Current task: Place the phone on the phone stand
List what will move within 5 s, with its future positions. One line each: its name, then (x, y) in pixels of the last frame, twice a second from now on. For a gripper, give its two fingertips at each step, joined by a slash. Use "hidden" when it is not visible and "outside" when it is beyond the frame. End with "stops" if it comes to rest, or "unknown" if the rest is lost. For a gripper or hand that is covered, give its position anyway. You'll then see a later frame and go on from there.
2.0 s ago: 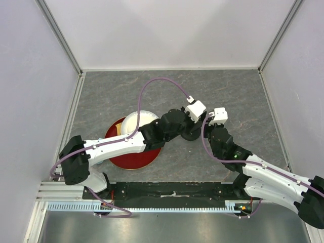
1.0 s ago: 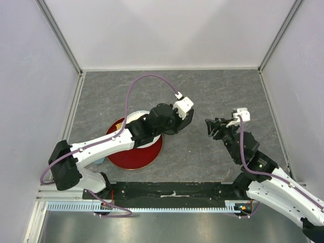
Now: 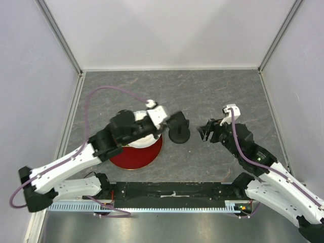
black phone: (173, 120) (148, 99) (150, 100) (153, 101) (153, 101) (155, 102) (157, 105) (168, 117) (183, 135) (189, 129) (191, 123)
robot's left gripper: (174, 117)/(175, 118) (148, 96)/(149, 97) (150, 97)/(151, 98) (152, 98)/(153, 99) (153, 99)/(154, 99) (154, 100)/(155, 100) (154, 100)/(155, 101) (167, 111)/(168, 112) (182, 133)/(182, 134) (195, 127)/(195, 128) (194, 120)/(193, 121)
robot's right gripper: (198, 127)/(210, 125) (185, 133)/(194, 130) (187, 127)/(193, 126) (186, 125)/(191, 123) (185, 124)/(190, 123) (186, 124)/(191, 123) (186, 123)/(189, 123) (193, 119)/(193, 119) (195, 118)/(195, 118) (192, 117)/(192, 117) (191, 118)/(191, 118)

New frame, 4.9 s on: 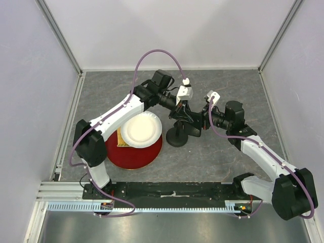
black phone: (191, 124) (189, 121) (186, 124) hidden hidden (178, 117) (177, 135) (176, 137) stops
black phone stand: (179, 132) (178, 131) (179, 132) (177, 125) (173, 121) (172, 126) (174, 142) (174, 144) (176, 148) stops
robot's left gripper: (193, 120)/(193, 121) (191, 116)/(191, 117) (185, 120)/(186, 121) (188, 118)/(189, 118) (176, 104)/(177, 104) (177, 115)/(178, 115) (178, 134)/(179, 135) (176, 134)/(177, 135) (178, 140)/(178, 141) stops
robot's right gripper: (191, 118)/(191, 118) (191, 118)/(191, 118) (193, 120)/(193, 120) (199, 120)/(199, 120) (199, 120)/(199, 120) (195, 117)/(202, 114) (186, 133)/(193, 124) (187, 143)/(194, 131) (183, 145)/(187, 135) (179, 143)/(179, 141) (177, 144)/(179, 140)

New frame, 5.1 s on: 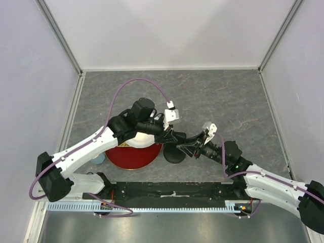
black phone: (176, 139) (177, 136) (176, 138) (177, 138) (176, 138) (177, 137) (193, 128) (220, 119) (232, 106) (245, 97) (256, 90)
black phone stand: (175, 150) (177, 148) (178, 148) (178, 148) (178, 148) (179, 148) (191, 143) (219, 135) (231, 125) (242, 117) (251, 110)
robot's left gripper: (177, 137)/(178, 140) (178, 117)/(182, 129) (173, 113)/(178, 125) (170, 111)/(176, 123) (171, 111)/(176, 123) (171, 112)/(177, 124) (171, 112)/(177, 124) (171, 112)/(177, 124) (173, 113)/(178, 125) (176, 116)/(180, 128) (178, 119)/(181, 131)
robot's right gripper: (178, 144)/(180, 140) (180, 140)/(183, 137) (178, 146)/(185, 138) (174, 138)/(182, 128) (175, 138)/(177, 133) (175, 135)/(176, 133) (196, 124)/(198, 123) (223, 115)/(225, 115) (234, 102)/(237, 102) (257, 88)/(259, 89) (261, 84)/(263, 84)

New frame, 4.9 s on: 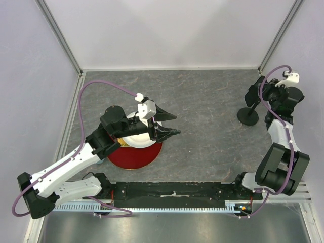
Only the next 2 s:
black phone: (255, 91) (258, 88) (261, 87) (261, 89) (259, 89)
black phone stand: (250, 110) (254, 107) stops
robot's right gripper: (261, 84)/(263, 85) (264, 81)/(266, 81) (267, 80)/(269, 81) (267, 80)/(276, 82) (268, 77)/(283, 80)

